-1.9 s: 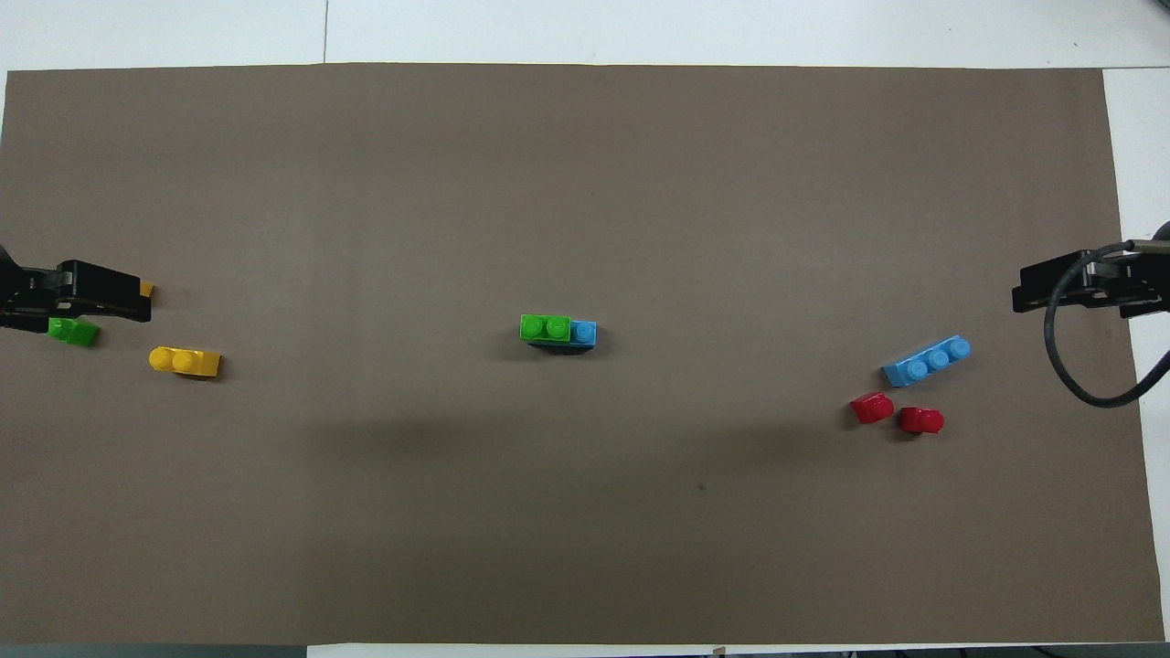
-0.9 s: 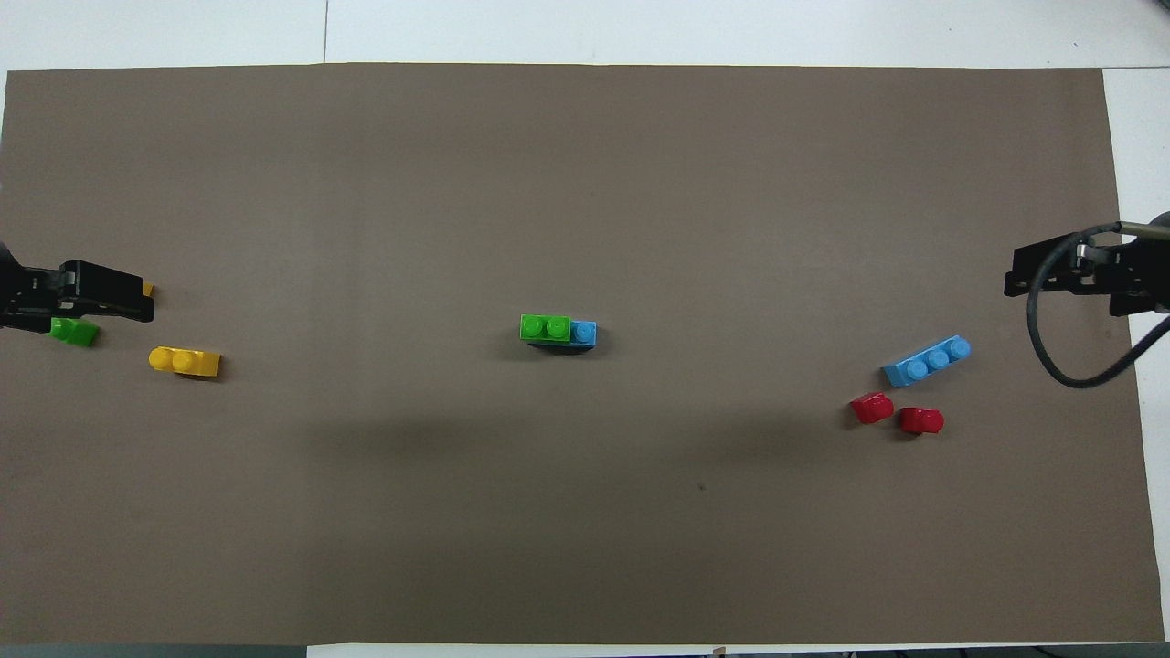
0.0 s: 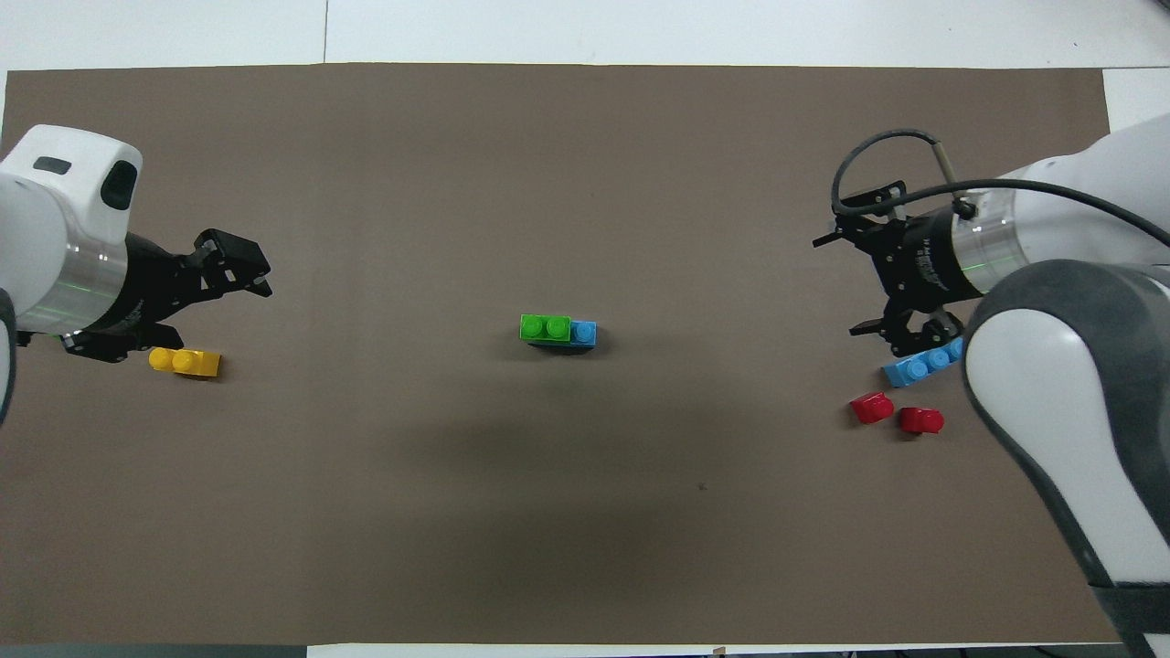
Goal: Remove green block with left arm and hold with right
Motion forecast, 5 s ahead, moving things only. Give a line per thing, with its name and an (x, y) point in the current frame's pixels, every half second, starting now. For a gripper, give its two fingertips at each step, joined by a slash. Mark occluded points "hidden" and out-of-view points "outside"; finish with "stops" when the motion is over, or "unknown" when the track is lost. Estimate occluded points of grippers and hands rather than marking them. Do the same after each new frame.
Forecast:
green block: (545, 329) (545, 329) (545, 329) (545, 329) (545, 329) (545, 329) (545, 327) (545, 327) hidden hidden (443, 289)
long blue block: (559, 334) (559, 334) (559, 334) (559, 334) (559, 334) (559, 334) (558, 330) (558, 329) (558, 329) (559, 325) (620, 302)
robot's left gripper: (279, 283)/(204, 340) (383, 278)/(348, 358) (448, 285)/(442, 366) (479, 290)/(486, 364) (494, 284)/(502, 357) (516, 294)/(527, 362) (522, 297)/(534, 363) (529, 299)/(541, 364) (533, 310)/(539, 350) (527, 308)/(531, 333) (425, 276)/(429, 303)
robot's right gripper: (816, 321)/(790, 240) (712, 330)/(702, 255) (660, 337)/(656, 268) (621, 344)/(619, 278) (602, 352)/(602, 289) (591, 357)/(591, 294) (583, 341)/(583, 311) (583, 337)/(583, 314) (583, 338)/(583, 314) (580, 335)/(580, 312) (608, 314)/(609, 290)

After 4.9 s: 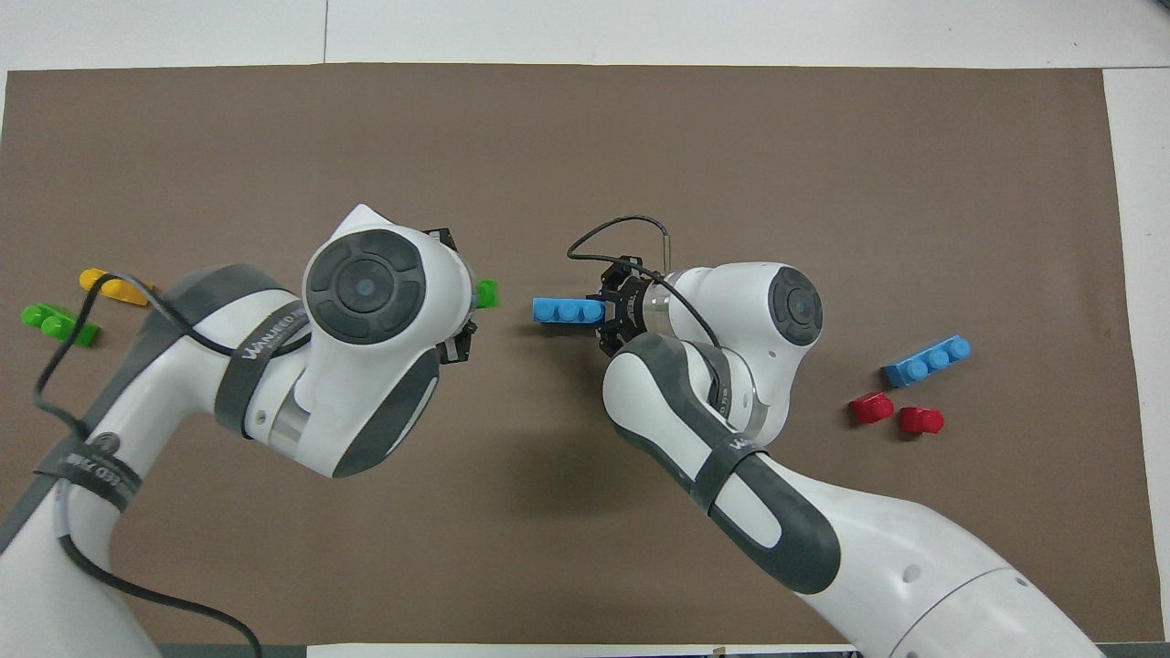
green block: (470, 292) (357, 279) (258, 272) (209, 265) (216, 262) (226, 258) stops
long blue block: (569, 311) (788, 272) (846, 284) (845, 293) stops
robot's left gripper: (453, 280)/(458, 307) (345, 260)/(343, 288) (225, 251)/(217, 277) (193, 245)/(183, 269) (213, 240)/(204, 262) (221, 238)/(212, 259) (216, 204)/(182, 259) (199, 207)/(142, 250) (171, 233)/(92, 260) (132, 286)/(37, 302) (125, 315)/(25, 323)
robot's right gripper: (591, 324)/(592, 300) (785, 282)/(783, 256) (870, 298)/(867, 274) (861, 303)/(857, 279) (869, 321)/(861, 264) (943, 320)/(912, 251) (1071, 328)/(991, 286) (1139, 301)/(1040, 281) (1150, 301)/(1046, 284) stops

